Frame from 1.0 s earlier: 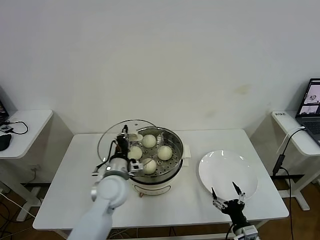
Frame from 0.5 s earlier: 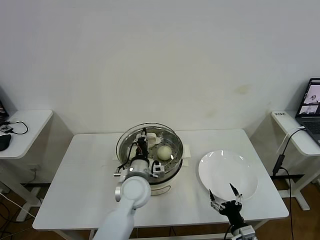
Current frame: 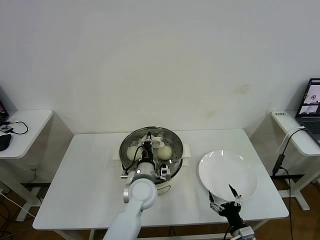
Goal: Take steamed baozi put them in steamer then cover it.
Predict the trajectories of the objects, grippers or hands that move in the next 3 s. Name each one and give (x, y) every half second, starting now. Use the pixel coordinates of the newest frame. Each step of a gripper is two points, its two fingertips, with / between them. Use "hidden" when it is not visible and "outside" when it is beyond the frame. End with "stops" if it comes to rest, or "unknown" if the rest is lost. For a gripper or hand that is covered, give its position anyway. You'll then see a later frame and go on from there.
robot's left gripper: (150, 133)/(150, 134) (152, 133)/(152, 134) (152, 131)/(153, 141) (144, 135)/(149, 150) (112, 162)/(132, 173) (80, 194)/(106, 195) (71, 209)/(96, 207)
robot's right gripper: (230, 185)/(210, 190) (229, 185)/(210, 190) (228, 187)/(209, 192) (228, 189)/(209, 194) (232, 193)/(212, 199) (232, 198)/(212, 204) (226, 202)/(206, 209)

